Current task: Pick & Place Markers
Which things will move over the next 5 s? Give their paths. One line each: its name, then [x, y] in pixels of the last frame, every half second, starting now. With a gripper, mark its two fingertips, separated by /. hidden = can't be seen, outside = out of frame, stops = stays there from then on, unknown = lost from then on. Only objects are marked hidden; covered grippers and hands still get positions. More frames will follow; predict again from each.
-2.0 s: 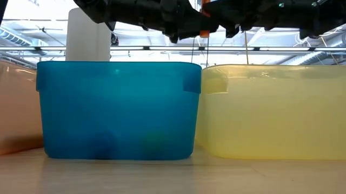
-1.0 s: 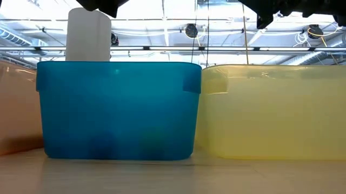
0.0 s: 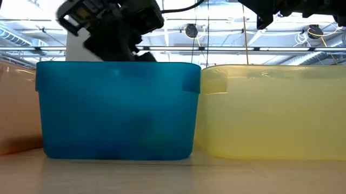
robot's left gripper: [153, 92]/[137, 81] [201, 40]/[193, 18] [202, 36]/[194, 15] [202, 37]/[194, 16] [200, 41]/[192, 19] [201, 39]/[192, 20] stops
robot's right gripper: outside outside outside/[240, 1] [258, 63]/[260, 66] [313, 102]/[320, 99] [310, 107]/[310, 106] outside outside [301, 102]/[301, 102] [271, 105]/[270, 103] [265, 114]/[266, 112]

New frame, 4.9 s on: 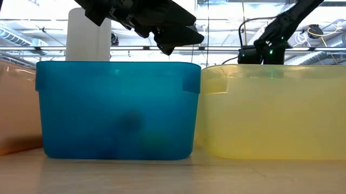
purple highlighter: hidden hidden hidden hidden hidden [220, 23] [218, 22] [211, 23] [155, 32] hidden hidden
robot's left gripper: [200, 39]/[191, 22] [200, 40]/[191, 23] [200, 48]/[195, 37] [203, 50]/[203, 42] [203, 40]/[209, 35] [218, 37]/[224, 30] [218, 35]/[224, 28] [220, 30]/[221, 26] [162, 17]/[162, 6] [151, 68]/[157, 39] [157, 24]/[164, 13]
robot's right gripper: [268, 111]/[268, 109] [267, 126]/[267, 124] [254, 116]/[254, 116] [213, 42]/[212, 44] [221, 19]/[220, 21] [219, 15]/[217, 16] [218, 12]/[216, 14] [219, 5]/[214, 12] outside/[216, 10] [223, 2]/[216, 12] [216, 24]/[214, 33]

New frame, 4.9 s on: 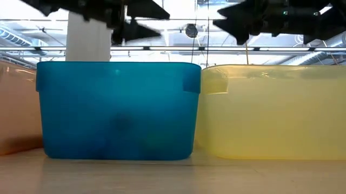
robot's left gripper: [162, 36]/[169, 17] [153, 37]/[153, 27] [150, 33]/[149, 24] [150, 33]/[149, 25] [150, 33]/[149, 26] [150, 35]/[150, 27] [150, 38]/[150, 31] stops
robot's right gripper: [218, 14]/[214, 23] [215, 68]/[218, 70] [189, 90]/[190, 90] [190, 110]/[190, 110] [192, 121]/[192, 120] [195, 121]/[195, 121] [200, 115]/[200, 115] [230, 132]/[229, 132] [224, 117]/[225, 117] [214, 119]/[211, 116] [212, 124]/[209, 121]

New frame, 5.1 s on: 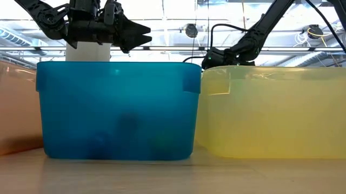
red-capped marker: hidden hidden hidden [227, 66] [254, 82] hidden hidden hidden hidden hidden hidden
robot's right gripper: [213, 126]/[211, 123] [217, 129]/[216, 129] [205, 99]/[205, 99] [236, 65]/[235, 66] [260, 81]/[253, 84] [228, 81]/[224, 82] [219, 89]/[219, 87] [224, 103]/[226, 102] [222, 121]/[223, 119] [225, 126]/[226, 125] [228, 127]/[228, 127]

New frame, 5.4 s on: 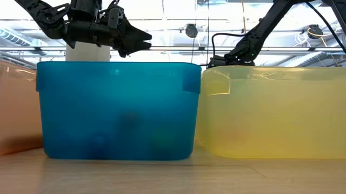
black-capped marker: hidden hidden [230, 67] [234, 69] [240, 74] hidden hidden hidden hidden hidden hidden
robot's right gripper: [228, 127]/[228, 127] [215, 89]/[215, 89] [224, 67]/[223, 68] [256, 85]/[252, 86] [255, 84]/[252, 86] [249, 73]/[242, 76] [219, 65]/[213, 69] [201, 81]/[203, 82] [210, 116]/[212, 116] [214, 127]/[216, 126] [219, 130]/[219, 130]

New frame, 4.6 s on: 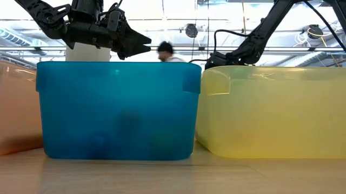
robot's left gripper: [151, 48]/[151, 41] [151, 48]/[151, 41] [151, 48]/[151, 41] [151, 48]/[151, 41] [151, 48]/[151, 41] [150, 51]/[152, 44] [147, 76]/[155, 71] [158, 103]/[166, 105] [143, 113]/[153, 116] [145, 120]/[154, 121] [152, 119]/[159, 121]
robot's right gripper: [215, 127]/[217, 127] [218, 130]/[218, 130] [206, 92]/[206, 92] [227, 66]/[226, 67] [252, 78]/[248, 80] [249, 70]/[239, 75] [239, 54]/[226, 62] [226, 14]/[217, 22] stops

